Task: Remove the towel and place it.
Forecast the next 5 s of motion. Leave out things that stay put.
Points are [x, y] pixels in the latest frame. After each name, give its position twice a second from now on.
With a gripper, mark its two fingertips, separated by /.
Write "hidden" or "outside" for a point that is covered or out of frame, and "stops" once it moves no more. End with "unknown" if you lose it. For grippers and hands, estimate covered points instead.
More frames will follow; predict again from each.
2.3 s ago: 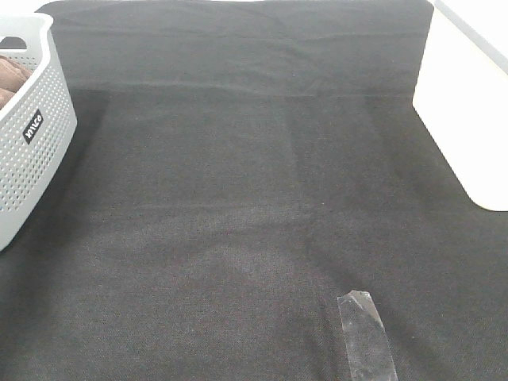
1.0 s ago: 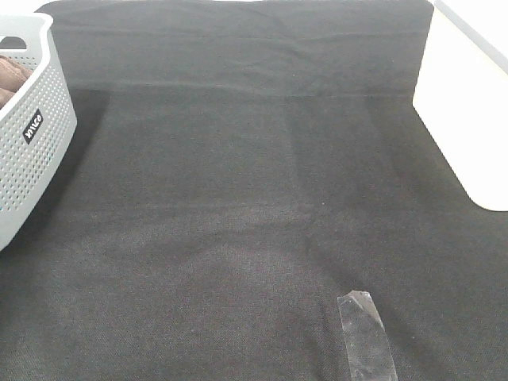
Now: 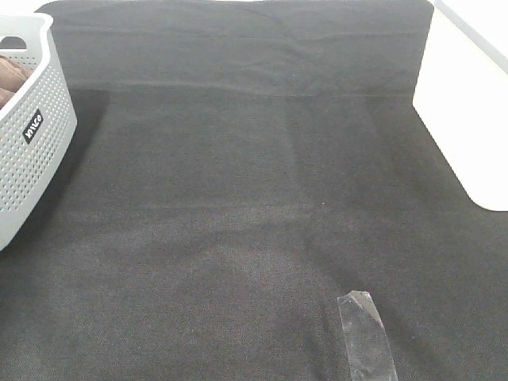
brown towel: [8, 79] [8, 79] [7, 80] [15, 51] [80, 75] [105, 83] [99, 74] [118, 81] [137, 89] [153, 92] [162, 88]
right gripper: outside outside outside outside [453, 222]/[496, 148] [405, 190]/[446, 143] [388, 173]/[427, 134] [369, 139]/[406, 99] [350, 105]/[384, 65] [322, 86]/[350, 48] [277, 97]/[292, 65]

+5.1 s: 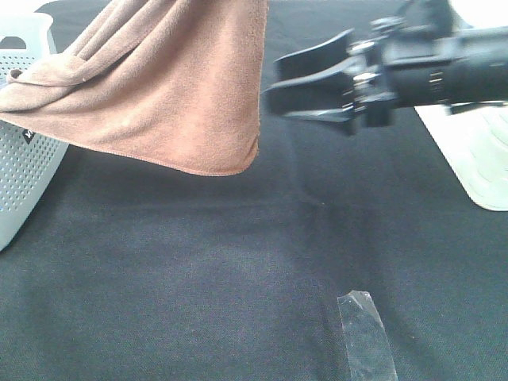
brown towel: [165, 87] [166, 87] [168, 89] [171, 91] [182, 89] [208, 84] [240, 80] [259, 73] [251, 72] [238, 65] [242, 52]
right gripper: [265, 100]/[277, 69] [236, 128]/[247, 104] [231, 148]/[238, 136] [229, 160]/[233, 155] [260, 147]/[262, 142] [308, 131]/[310, 125] outside outside outside outside outside

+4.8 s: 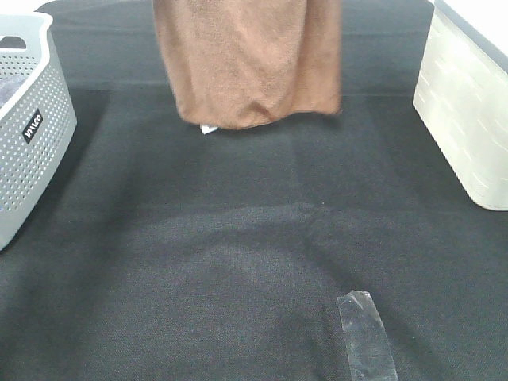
brown towel: [251, 54] [230, 50] [234, 55] [239, 61] [238, 63] [232, 63] [227, 67] [224, 71] [234, 87] [246, 158] [252, 223]
left gripper: outside outside outside outside outside outside outside outside [14, 44]/[14, 40] [21, 160]/[21, 155] [24, 279]/[25, 274]
right gripper: outside outside outside outside outside outside outside outside [458, 49]/[456, 44] [484, 171]/[484, 166] outside

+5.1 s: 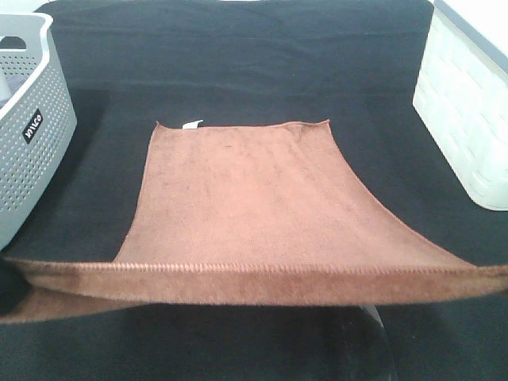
brown towel: [252, 230] [251, 251] [254, 266] [257, 268] [257, 268] [257, 268] [254, 270] [255, 270] [251, 270] stops
left gripper: [24, 295]/[25, 291] [38, 328]/[41, 324] [65, 375]/[68, 370] outside outside outside outside outside outside outside outside
right gripper: outside [501, 336]/[500, 332] [484, 368]/[483, 364] outside outside outside outside outside outside outside outside

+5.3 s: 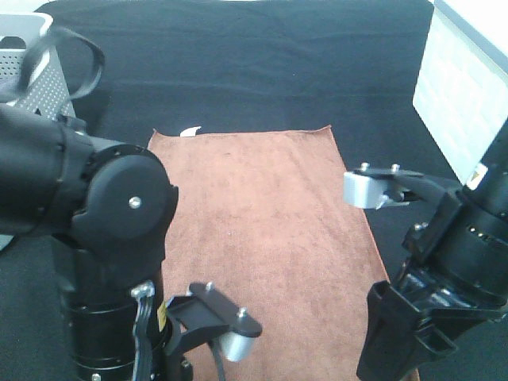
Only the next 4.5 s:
left gripper: outside outside outside outside outside [99, 340]/[152, 335] [68, 167]/[123, 169] [92, 160]/[142, 161] [115, 152]/[161, 153] [131, 147]/[173, 148]
right gripper: [373, 379]/[365, 375] [381, 365]/[373, 356] [392, 369]/[384, 360] [388, 356]/[381, 348] [383, 325]/[376, 316] [391, 198]/[372, 191] [396, 113]/[344, 111] [381, 119]/[333, 118] [366, 125]/[322, 124] [356, 129]/[314, 129]

